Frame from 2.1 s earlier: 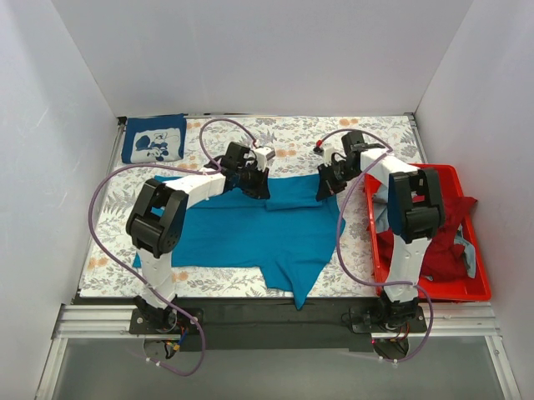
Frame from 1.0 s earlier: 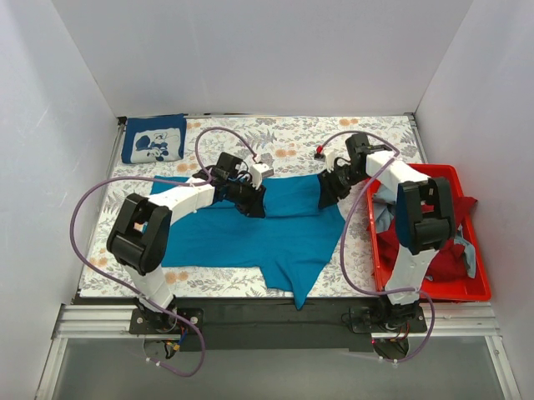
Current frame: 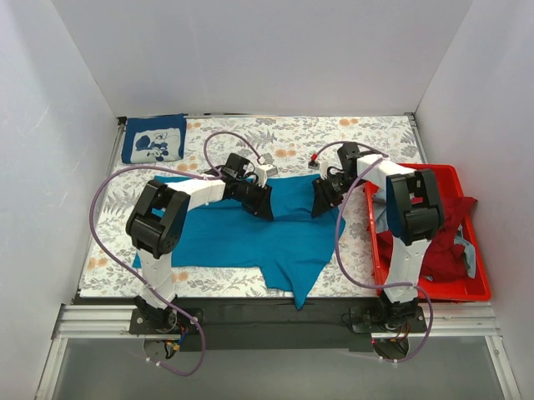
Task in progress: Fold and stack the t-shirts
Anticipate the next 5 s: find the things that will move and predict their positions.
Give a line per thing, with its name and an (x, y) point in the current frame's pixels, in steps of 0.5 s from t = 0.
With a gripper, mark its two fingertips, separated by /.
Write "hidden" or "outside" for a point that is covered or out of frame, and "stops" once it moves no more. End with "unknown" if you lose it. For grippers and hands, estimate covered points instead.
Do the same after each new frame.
teal t-shirt: (249, 227) (249, 227) (249, 227) (249, 223) (249, 217) stops
robot's left gripper: (270, 216)/(274, 219) (263, 211)/(268, 215) (194, 191)/(201, 192) (177, 204)/(184, 203) (182, 191)/(190, 191) (159, 215)/(168, 217) (161, 225)/(169, 228) (160, 225)/(168, 228) (156, 239)/(160, 245) (152, 247)/(155, 257) (154, 252)/(155, 254)
robot's right gripper: (312, 216)/(315, 214) (315, 214)/(320, 209) (316, 196)/(322, 192) (319, 189)/(325, 185) (318, 181)/(330, 172) (323, 243)/(326, 231) (322, 250)/(325, 239) (322, 247)/(325, 237) (323, 242)/(323, 242) (323, 242)/(323, 242) (328, 248)/(328, 248)

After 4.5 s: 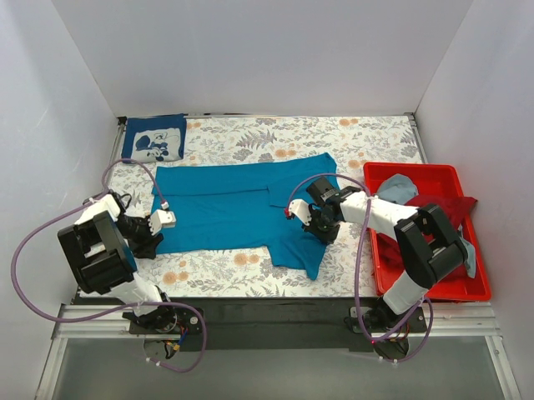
teal t-shirt: (249, 210) (250, 214) (251, 214) (254, 206) (253, 200) (253, 197) (253, 196) (253, 196) (253, 196) (253, 196) (249, 201)
robot's left gripper: (153, 248)/(155, 257) (155, 253)/(155, 254) (151, 240)/(152, 241) (150, 224)/(151, 225) (150, 207)/(150, 207) (155, 204)/(156, 205) (155, 203)/(155, 204) (154, 203)/(160, 206) (149, 213)/(159, 213) (154, 220)/(163, 218) (151, 222)/(152, 221)
robot's right gripper: (323, 242)/(323, 242) (329, 249)/(329, 249) (331, 242)/(331, 242) (330, 217)/(330, 217) (330, 199)/(330, 199) (325, 190)/(325, 190) (326, 190)/(326, 190) (326, 187)/(328, 183) (340, 202)/(345, 198) (340, 210)/(343, 208) (342, 211)/(342, 211)

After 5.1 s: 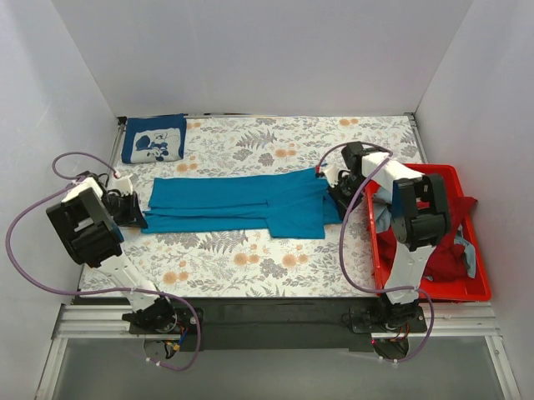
robot's left gripper: (146, 226)/(148, 226) (143, 219)/(152, 219) (228, 216)/(230, 230) (268, 241)/(265, 256) (273, 235)/(273, 241) (273, 235)/(273, 237) (274, 199)/(274, 201) (267, 192)/(267, 194) (263, 189)/(265, 192) (260, 189)/(263, 194) (252, 184)/(259, 195)
robot's right gripper: (342, 218)/(342, 218) (337, 226)/(341, 222) (325, 234)/(331, 230) (318, 239)/(326, 236) (314, 243)/(321, 241) (313, 235)/(313, 235) (310, 203)/(310, 203) (309, 183)/(309, 183) (308, 183)/(308, 183) (306, 189)/(306, 189) (307, 204)/(313, 202)

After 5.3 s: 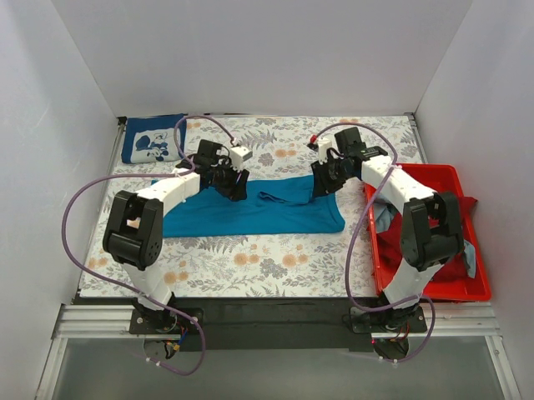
teal t-shirt: (244, 207) (244, 207) (240, 195) (243, 184) (247, 190) (263, 211) (268, 218) (269, 209) (270, 200) (270, 200) (273, 192)
robot's left gripper: (237, 190)/(246, 197) (211, 198)/(220, 200) (200, 197)/(208, 201) (214, 203)/(218, 207) (225, 220)/(227, 223) (281, 241)/(284, 245) (240, 188)/(244, 190) (226, 182)/(230, 183) (230, 175)/(235, 175) (253, 182)/(257, 182) (256, 174)/(259, 174)
robot's right gripper: (313, 196)/(316, 194) (312, 210)/(314, 209) (312, 176)/(313, 175) (317, 133)/(321, 129) (319, 134)/(324, 130) (328, 151)/(331, 149) (302, 185)/(303, 183) (297, 173)/(298, 172) (295, 157)/(298, 154) (294, 163)/(296, 161) (296, 162)/(298, 161)

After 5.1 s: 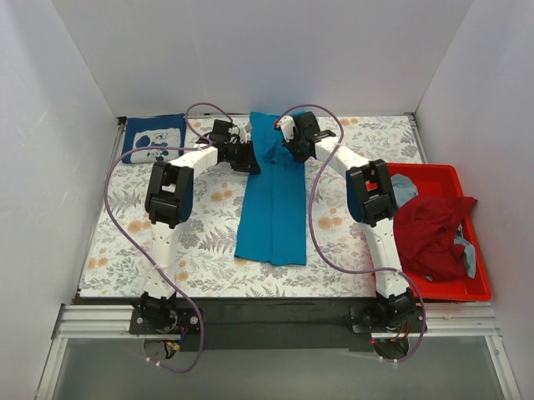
teal t-shirt: (274, 190) (275, 188) (277, 186) (277, 186) (277, 186) (277, 187) (276, 189) (277, 176) (276, 167) stops
robot's left gripper: (257, 172)/(260, 171) (250, 159)/(266, 161) (242, 166)/(250, 190) (246, 242)/(244, 259) (249, 244)/(246, 259) (253, 251)/(252, 253) (254, 253)/(253, 255) (257, 195)/(257, 197) (256, 170)/(256, 171) (256, 166)/(256, 168) (254, 161)/(256, 168)
robot's right gripper: (297, 159)/(299, 157) (292, 152)/(308, 136) (302, 174)/(310, 145) (306, 264)/(302, 249) (303, 261)/(299, 249) (297, 255)/(297, 255) (297, 257)/(297, 257) (295, 203)/(295, 203) (296, 171)/(296, 171) (294, 169)/(294, 169) (297, 172)/(297, 160)

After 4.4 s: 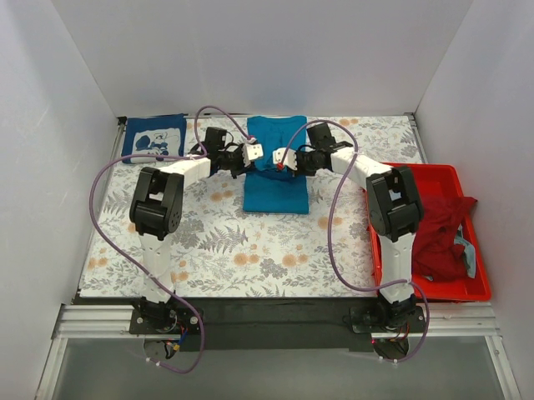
teal t-shirt: (276, 165) (276, 164) (276, 163) (276, 163) (276, 163) (274, 156) (268, 201) (267, 216) (266, 211) stops
robot's left gripper: (255, 168)/(256, 169) (255, 163)/(256, 169) (241, 162)/(245, 172) (253, 196)/(255, 208) (252, 206)/(252, 208) (251, 179)/(251, 181) (239, 212)/(239, 214) (238, 201)/(238, 203) (240, 178)/(240, 180) (240, 181)/(241, 183) (222, 159)/(232, 162)
robot's right gripper: (294, 170)/(294, 170) (296, 170)/(296, 163) (302, 168)/(303, 156) (296, 211)/(295, 201) (297, 205)/(297, 205) (298, 174)/(298, 174) (299, 216)/(299, 216) (294, 207)/(294, 207) (290, 182)/(290, 182) (290, 187)/(290, 176) (291, 171)/(298, 155)

